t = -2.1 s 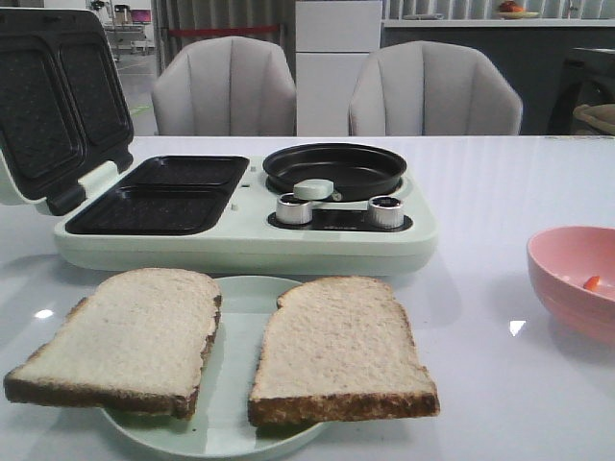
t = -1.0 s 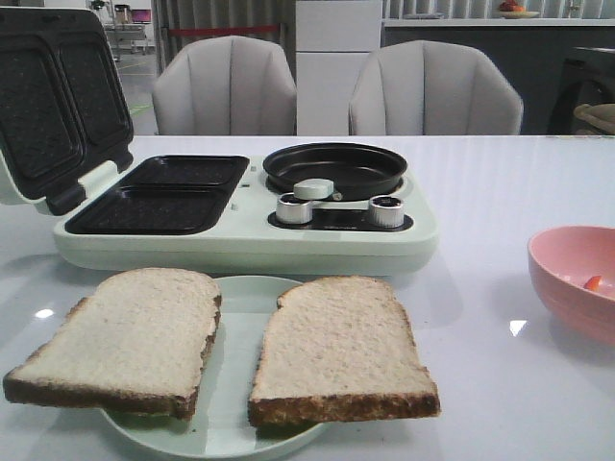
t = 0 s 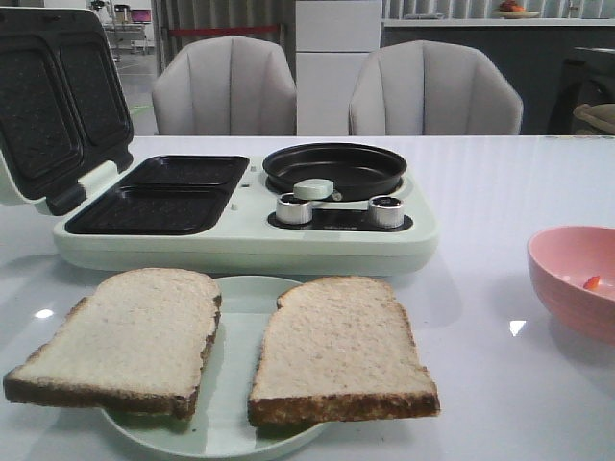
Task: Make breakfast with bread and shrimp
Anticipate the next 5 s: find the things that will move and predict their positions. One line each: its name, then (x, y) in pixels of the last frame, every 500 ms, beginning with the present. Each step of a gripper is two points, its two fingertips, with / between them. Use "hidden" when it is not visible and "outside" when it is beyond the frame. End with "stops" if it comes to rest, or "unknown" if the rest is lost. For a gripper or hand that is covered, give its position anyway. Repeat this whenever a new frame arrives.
pale bread slice: (123, 341) (123, 341) (123, 341) (123, 341) (124, 334) (130, 232) (152, 93) (186, 72) (194, 118) (191, 149) (190, 157)
robot's left gripper: outside outside outside (50, 325)/(36, 423) (79, 360)/(69, 413) (65, 289)/(61, 321) (63, 43)/(66, 78) (125, 33)/(129, 56) (166, 113)/(169, 129) (165, 140)/(168, 162) (157, 126)/(161, 167)

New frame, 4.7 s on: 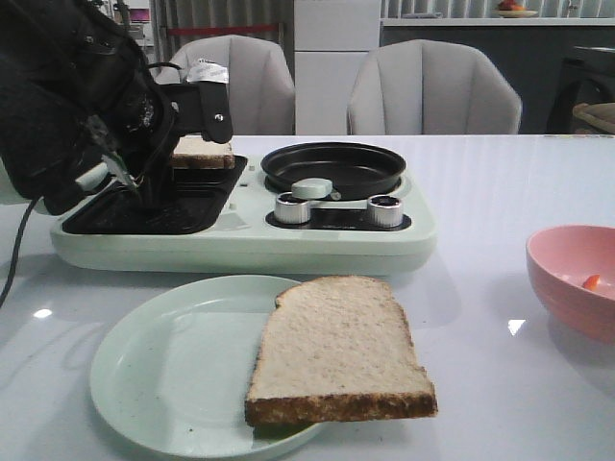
brown bread slice: (341, 350) (341, 350) (341, 350) (341, 350) (341, 350) (341, 350) (341, 350) (337, 351) (352, 303) (223, 117) (139, 144)
robot's left gripper: (166, 133)/(170, 170) (134, 105)/(139, 151) (34, 35)/(73, 88) outside outside stops
robot's right gripper: outside outside outside outside outside (459, 321)/(531, 363) (365, 322)/(426, 359) (348, 344)/(380, 363) (347, 265)/(373, 282) (211, 48)/(237, 72) (148, 130)/(168, 145)

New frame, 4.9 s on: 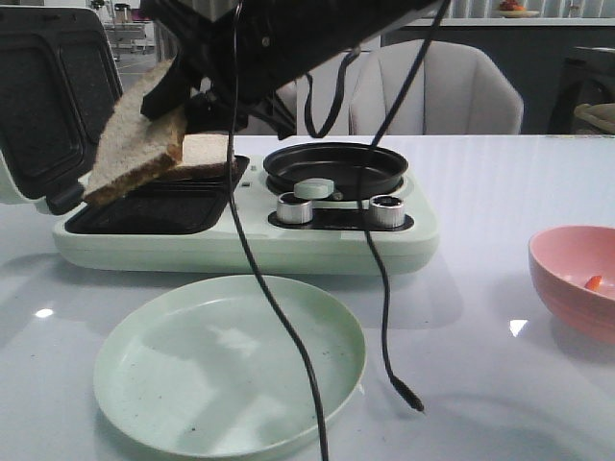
brown bread slice: (137, 135) (144, 180) (150, 188) (155, 196) (156, 198) (156, 198) (156, 198) (156, 198) (156, 198) hidden hidden
mint sandwich maker lid: (56, 106) (56, 106) (56, 106) (56, 106) (56, 106) (56, 106) (56, 106) (58, 105) (63, 102) (111, 136) (159, 172)
robot's right gripper: (147, 106)/(168, 123) (142, 146)/(187, 174) (237, 21)/(292, 36) outside outside outside stops

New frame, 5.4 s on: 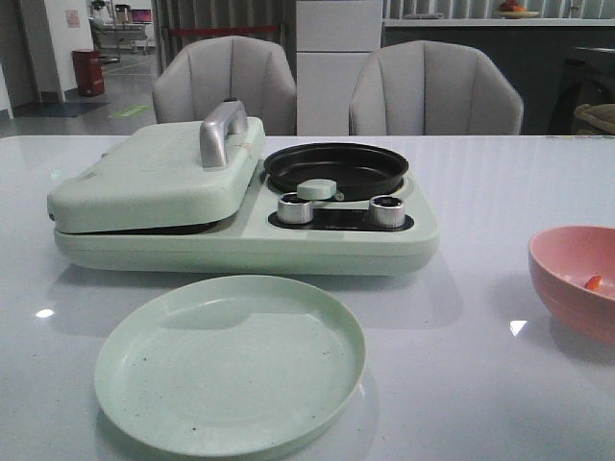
pink bowl: (591, 282) (591, 282) (591, 282) (590, 275) (559, 202) (444, 48) (376, 66) (347, 55) (358, 21) (385, 22) (548, 105)
orange shrimp: (598, 285) (598, 285) (598, 285) (597, 280) (565, 217) (432, 76) (374, 113) (328, 149) (296, 175) stops
robot's right gripper: outside outside outside outside outside (491, 7)/outside (385, 32)/(392, 14) (341, 4)/outside outside outside outside

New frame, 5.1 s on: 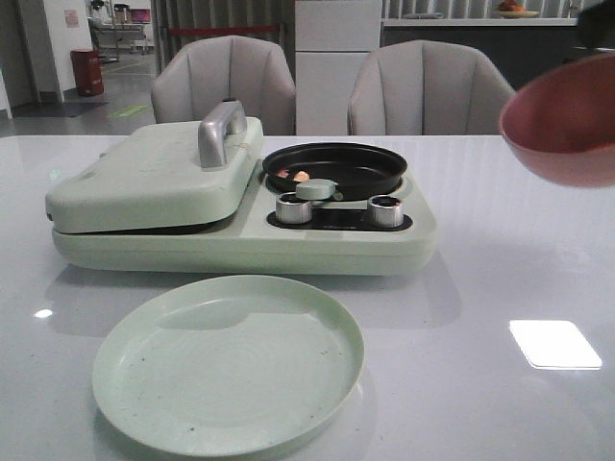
pink bowl: (577, 120) (586, 245) (579, 272) stops

